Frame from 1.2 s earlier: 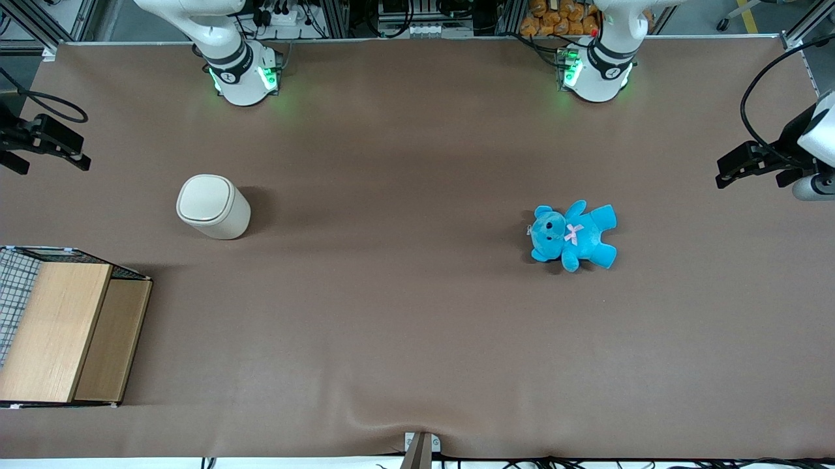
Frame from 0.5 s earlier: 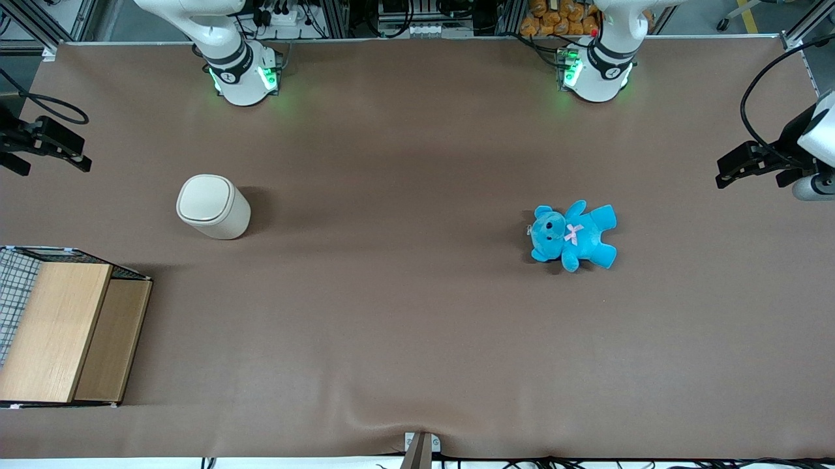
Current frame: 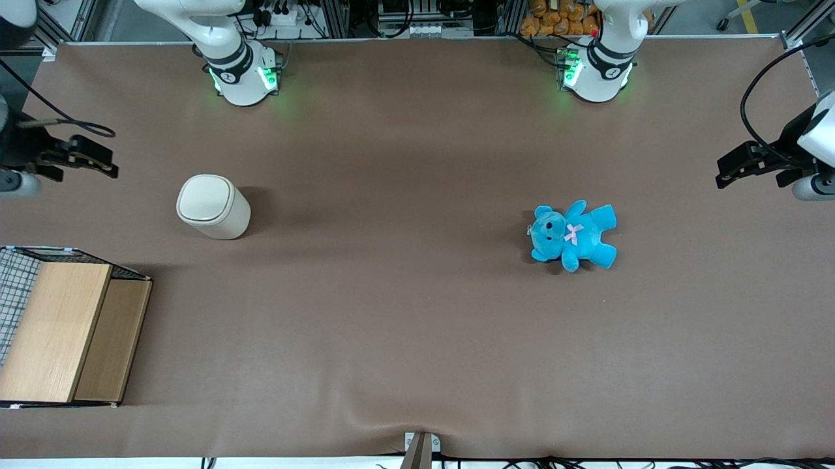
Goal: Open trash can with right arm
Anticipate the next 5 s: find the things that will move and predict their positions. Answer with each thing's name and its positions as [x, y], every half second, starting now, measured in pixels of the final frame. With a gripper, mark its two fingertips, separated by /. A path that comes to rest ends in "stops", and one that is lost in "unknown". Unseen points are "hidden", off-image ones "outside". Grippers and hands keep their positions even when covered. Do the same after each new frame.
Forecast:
left gripper: [116, 175]/[60, 179] [131, 181]/[103, 182] [144, 183]/[135, 184] [161, 187]/[158, 189] [174, 193]/[172, 195] [180, 194]/[177, 196] [182, 195]/[179, 197] [184, 196]/[182, 198] [180, 193]/[178, 194] [179, 184]/[176, 186] [178, 179]/[165, 180]

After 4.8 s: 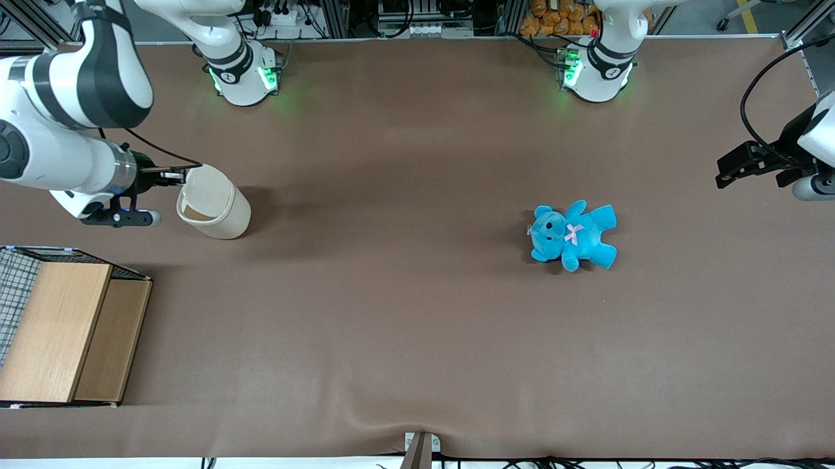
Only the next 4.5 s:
left gripper: [184, 180]/[180, 181] [170, 178]/[143, 179] [157, 176]/[107, 176] [133, 169]/[76, 170] [106, 160]/[47, 163] [83, 155]/[21, 158] [75, 161]/[15, 163] stops

